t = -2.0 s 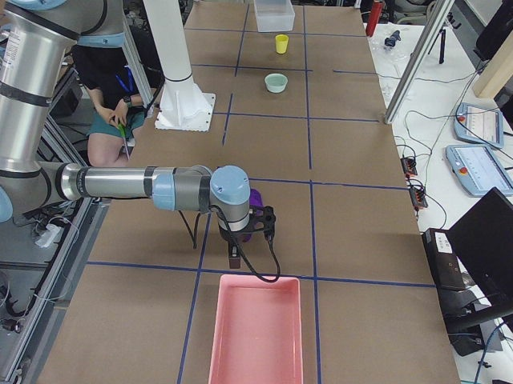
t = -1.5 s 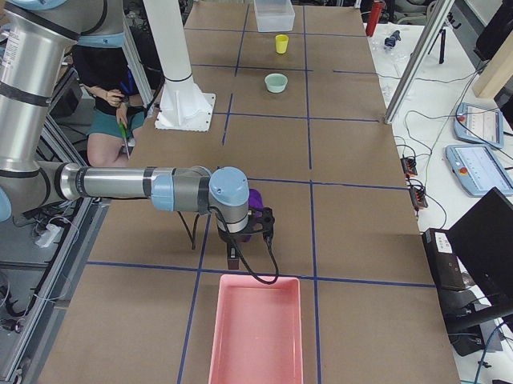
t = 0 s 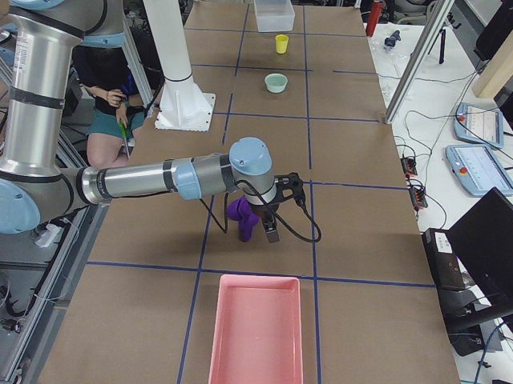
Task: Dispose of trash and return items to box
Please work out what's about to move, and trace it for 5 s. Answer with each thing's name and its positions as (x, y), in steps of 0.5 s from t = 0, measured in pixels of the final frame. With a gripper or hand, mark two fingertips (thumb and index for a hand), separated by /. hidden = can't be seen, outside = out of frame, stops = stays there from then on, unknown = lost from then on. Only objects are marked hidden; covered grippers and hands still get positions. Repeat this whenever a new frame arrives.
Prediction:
yellow cup: (281, 44) (281, 44) (281, 44) (281, 44) (281, 44) (281, 43) (282, 29) (284, 15) (284, 2) (280, 3) (276, 5)
robot's left gripper: outside (296, 7)/(286, 13) (291, 23)/(285, 31) (290, 28)/(287, 33) (287, 34)/(284, 39) (284, 42)/(283, 44) (282, 41)/(282, 41) (287, 20)/(287, 20) outside (285, 1)/(284, 1) (280, 7)/(279, 7)

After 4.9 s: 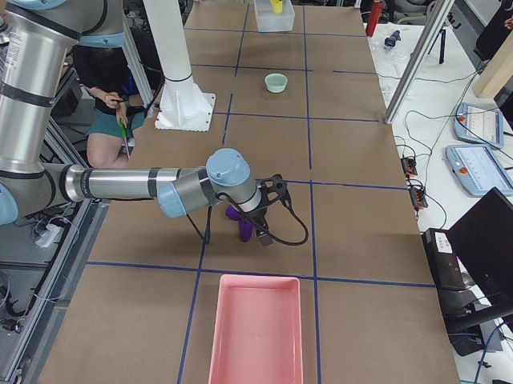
yellow cup: (277, 4) (274, 11) (272, 18) stops
purple cloth: (245, 214) (245, 214) (245, 214) (245, 214) (245, 214) (245, 214) (248, 217) (252, 223) (257, 229) (265, 244) (277, 266)
hand on the left: (123, 98)/(120, 103) (122, 98)/(120, 103) (122, 98)/(119, 102) (122, 98)/(119, 102) (122, 98)/(120, 102) (122, 98)/(120, 102) outside outside outside outside (123, 87)/(127, 92)
robot's left gripper: (281, 5)/(280, 6) (276, 14)/(275, 15) (275, 17)/(272, 18) (283, 10)/(273, 15) (290, 2)/(279, 8) (292, 1)/(282, 7) stops
robot's right gripper: (261, 216)/(270, 242) (261, 216)/(270, 242) (261, 216)/(270, 242) (262, 213)/(270, 238) (263, 192)/(274, 214) (257, 184)/(266, 203) (249, 195)/(255, 211) (246, 207)/(248, 211) (257, 214)/(258, 215) (265, 227)/(266, 228) (280, 244)/(282, 245)

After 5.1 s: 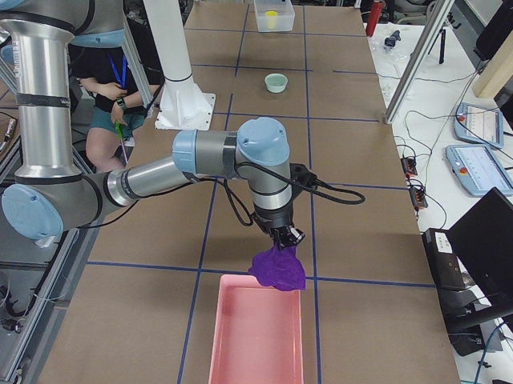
pale green bowl: (276, 82) (276, 82) (276, 82) (276, 82) (276, 82) (276, 82) (276, 83) (276, 84) (278, 69) (282, 45) (285, 25)
purple cloth: (278, 269) (270, 304) (265, 326) stops
hand on the left: (123, 87)/(127, 92) (114, 109)/(114, 114) (108, 122)/(107, 128) outside outside (116, 137)/(121, 142) stops
hand on the right: (114, 122)/(119, 128) (106, 124)/(111, 130) (104, 132)/(109, 137) (111, 151)/(119, 154) (112, 149)/(119, 153) stops
robot's left gripper: outside/(284, 6) outside/(286, 5) outside/(288, 6) (297, 16)/(289, 21) (290, 45)/(285, 51) (284, 67)/(283, 72) (281, 73)/(280, 79) (279, 78)/(278, 82) (278, 76)/(278, 76) (289, 48)/(289, 48) (292, 17)/(292, 17)
robot's right gripper: (279, 248)/(281, 249) (261, 295)/(262, 297) (268, 260)/(280, 279) (276, 221)/(290, 245) (277, 217)/(292, 242) (275, 218)/(291, 242) (275, 218)/(290, 243) (274, 219)/(290, 243) stops

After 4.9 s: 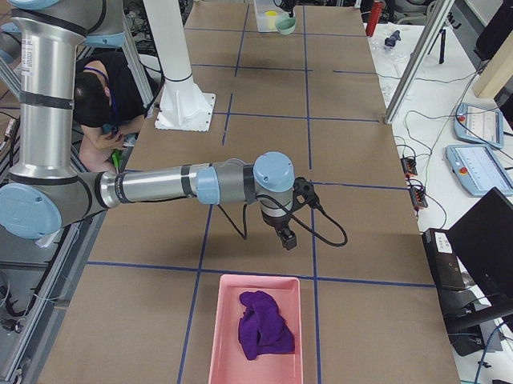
pale green bowl: (285, 25) hidden hidden hidden (264, 2) (265, 10) stops
hand on the left: (116, 136)/(122, 141) (115, 133)/(121, 138) (114, 129)/(119, 135) (113, 121)/(119, 127) (111, 114)/(119, 122) stops
hand on the right: (113, 146)/(119, 151) (111, 143)/(116, 149) (110, 140)/(114, 147) (109, 135)/(114, 141) stops
robot's left gripper: (292, 21)/(292, 21) outside outside outside outside outside/(269, 1) outside outside (288, 0)/(284, 7) (281, 1)/(278, 8) outside/(275, 3)
robot's right gripper: (271, 221)/(287, 245) (271, 220)/(287, 244) (273, 219)/(288, 243) (273, 219)/(289, 243) (273, 219)/(289, 243) (273, 219)/(289, 243) (273, 219)/(289, 243) (274, 218)/(287, 243) (277, 218)/(283, 245) (276, 220)/(281, 247) (273, 222)/(277, 250)

